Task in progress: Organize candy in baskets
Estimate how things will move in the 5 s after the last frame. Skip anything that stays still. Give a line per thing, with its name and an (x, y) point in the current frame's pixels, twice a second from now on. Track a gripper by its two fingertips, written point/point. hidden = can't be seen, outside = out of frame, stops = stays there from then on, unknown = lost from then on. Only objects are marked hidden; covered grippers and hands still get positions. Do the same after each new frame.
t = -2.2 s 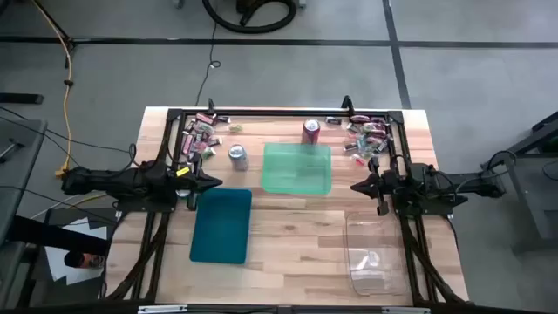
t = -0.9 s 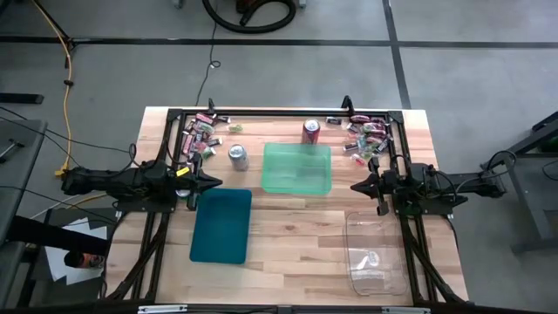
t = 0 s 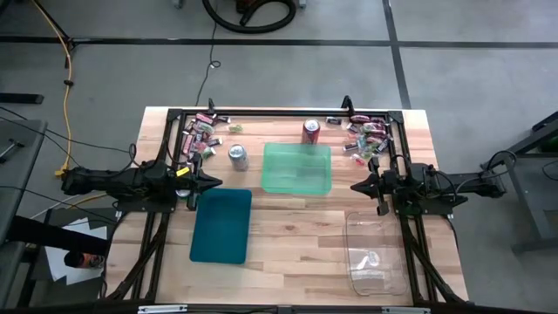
robot's left gripper: (222, 183)/(222, 183) (222, 183)/(222, 183) (222, 183)/(222, 183) (222, 183)/(222, 183) (222, 183)/(222, 183) (222, 183)/(222, 183) (222, 183)/(222, 183) (222, 183)/(222, 183) (178, 130)/(178, 130) (210, 101)/(210, 101) (195, 115)/(201, 116)

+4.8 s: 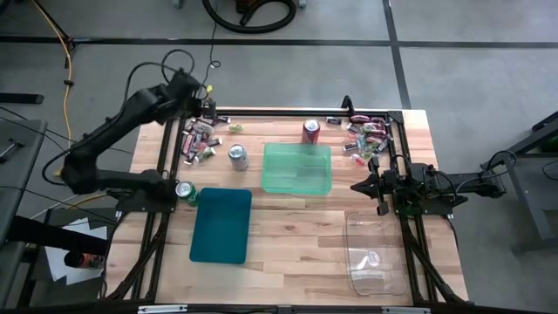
green wrapped candy: (208, 152) (208, 152) (208, 152) hidden (220, 128) (246, 145) (273, 161) (300, 178) stops
robot's left gripper: (197, 108)/(199, 108) (201, 126)/(212, 129) (201, 149)/(211, 151) (199, 151)/(208, 153) (208, 134)/(208, 134) (266, 129)/(266, 129) (285, 165)/(286, 168) (272, 119)/(275, 127) (235, 100)/(238, 107) (232, 94)/(235, 101) (232, 95)/(235, 102)
robot's right gripper: (351, 188)/(351, 188) (351, 188)/(351, 188) (351, 188)/(351, 188) (351, 188)/(351, 188) (351, 188)/(351, 188) (351, 188)/(351, 188) (351, 188)/(351, 188) (350, 183)/(350, 183) (396, 129)/(396, 129) (363, 141)/(366, 140) (357, 156)/(366, 154)

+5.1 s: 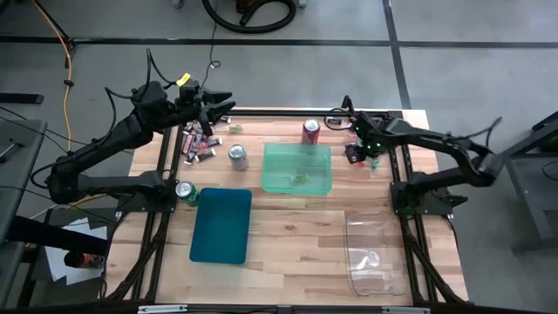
red wrapped candy: (358, 160) hidden hidden (323, 148) (304, 163) (294, 170) stops
pink wrapped candy: (201, 146) (201, 146) (201, 146) (201, 146) (201, 146) (201, 146) (201, 146) (201, 146) (201, 146) (212, 134) (231, 114)
robot's left gripper: (232, 95)/(235, 102) (231, 93)/(234, 100) (230, 91)/(234, 99) (229, 90)/(234, 98) (229, 90)/(233, 98) (231, 98)/(236, 104) (199, 112)/(208, 114) (195, 138)/(204, 143) (199, 143)/(206, 149) (202, 140)/(203, 141) (229, 109)/(229, 109)
robot's right gripper: (357, 158)/(366, 155) (352, 162)/(360, 158) (355, 159)/(355, 159) (317, 151)/(317, 150) (307, 162)/(311, 158) (308, 146)/(314, 137) (311, 145)/(317, 136) (314, 142)/(320, 133) (314, 142)/(320, 133) (314, 141)/(320, 133) (309, 137)/(314, 129)

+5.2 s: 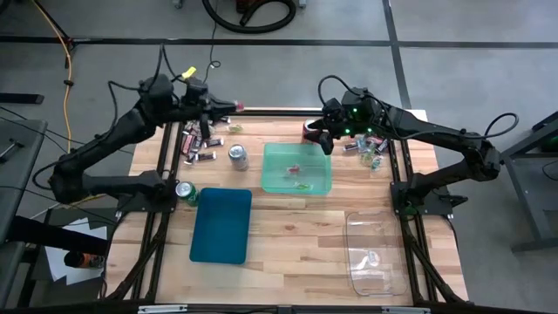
pink wrapped candy: (239, 106) (259, 120) (278, 134) (294, 163) (289, 180) stops
robot's left gripper: (238, 107)/(238, 107) (255, 117)/(255, 117) (282, 138)/(282, 138) (295, 165)/(295, 166) (293, 153)/(294, 160) (246, 101)/(245, 112) (241, 100)/(240, 110) stops
robot's right gripper: (304, 137)/(308, 128) (304, 136)/(306, 127) (326, 135)/(328, 125) (334, 133)/(337, 123) (334, 135)/(338, 126) (329, 128)/(333, 118) (352, 132)/(363, 127) (366, 157)/(378, 152) (361, 159)/(370, 152) (365, 163)/(371, 157) (365, 154)/(365, 154)

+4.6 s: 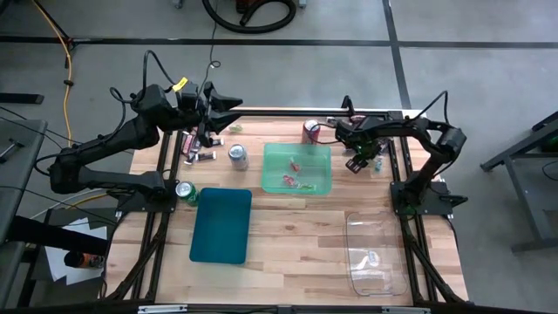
green wrapped candy: hidden (369, 160) hidden hidden hidden (327, 119) (316, 129) (300, 139) hidden hidden hidden
robot's right gripper: (365, 164)/(371, 158) (366, 152)/(366, 152) (365, 159)/(370, 156) (366, 165)/(372, 161) (363, 150)/(363, 150) (329, 123)/(329, 123) (320, 132)/(320, 132) (303, 144)/(303, 144) (307, 167)/(307, 167) (308, 174)/(308, 174) (308, 178)/(312, 171)

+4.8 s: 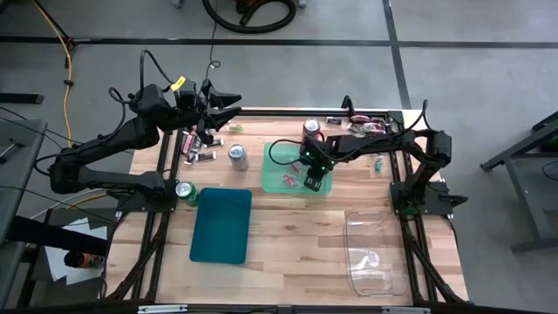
green wrapped candy: (235, 128) (235, 128) (235, 128) (235, 128) (235, 128) (235, 128) (235, 128) (239, 110) (258, 110) (272, 123) (277, 131)
robot's left gripper: (241, 97)/(241, 107) (241, 97)/(241, 107) (241, 96)/(241, 106) (240, 84)/(244, 91) (216, 93)/(225, 94) (229, 120)/(237, 123) (231, 129)/(238, 133) (234, 120)/(235, 121) (257, 104)/(257, 104) (282, 136)/(282, 136) (282, 138)/(282, 139)
robot's right gripper: (309, 177)/(311, 173) (303, 162)/(307, 152) (315, 127)/(321, 118) (315, 126)/(320, 117) (316, 127)/(321, 118) (317, 128)/(323, 120) (317, 126)/(324, 119) (317, 126)/(324, 119) (317, 129)/(322, 120) (316, 140)/(319, 130) (313, 135)/(315, 125)

